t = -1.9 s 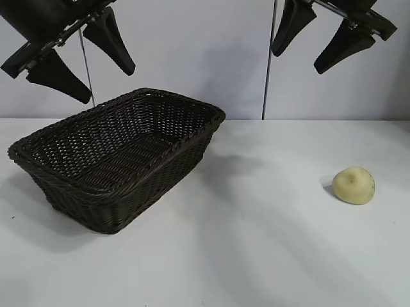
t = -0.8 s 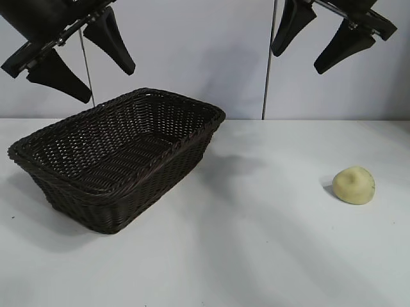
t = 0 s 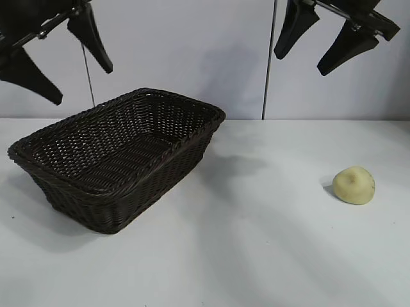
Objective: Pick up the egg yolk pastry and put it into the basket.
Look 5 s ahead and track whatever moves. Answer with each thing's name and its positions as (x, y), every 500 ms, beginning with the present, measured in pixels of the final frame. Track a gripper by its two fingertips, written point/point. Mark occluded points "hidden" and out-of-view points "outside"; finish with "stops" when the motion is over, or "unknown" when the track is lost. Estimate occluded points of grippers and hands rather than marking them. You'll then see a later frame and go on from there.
dark wicker basket: (117, 159) (117, 159) (117, 159) (118, 159) (124, 161) (144, 162) (166, 163) (178, 167) (181, 171) stops
robot's left gripper: (77, 107)/(111, 87) (29, 147)/(70, 123) (21, 195)/(58, 166) (40, 224)/(74, 196) (61, 217)/(67, 212) (76, 188)/(82, 184) (89, 169)/(96, 166) (104, 173)/(110, 172) (108, 184)/(118, 181) (81, 156)/(114, 150) (60, 99)/(98, 88)

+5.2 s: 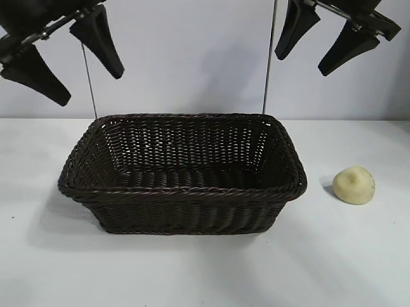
pale yellow egg yolk pastry: (354, 185) (354, 185) (354, 185) (354, 185) (354, 185) (353, 185) (353, 185) (357, 167) (351, 101) (273, 100) (221, 111)
robot's left gripper: (84, 108)/(120, 91) (101, 98)/(134, 78) (108, 90)/(140, 68) stops
robot's right gripper: (283, 69)/(312, 80) (283, 69)/(312, 80) (304, 83)/(334, 89) (391, 91)/outside (374, 105)/(408, 112) (352, 166)/(383, 175) (344, 193)/(369, 201) (352, 186)/(357, 187) (352, 105)/(358, 107) (261, 109)/(266, 111) (215, 107)/(220, 108)

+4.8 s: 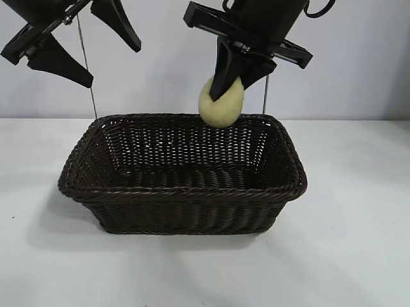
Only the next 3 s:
pale yellow egg yolk pastry: (221, 102) (220, 130) (215, 179) stops
robot's right gripper: (213, 109)/(219, 111) (214, 134)/(219, 135) (200, 151)/(227, 156) (242, 85)/(271, 95) (268, 76)/(297, 88) stops

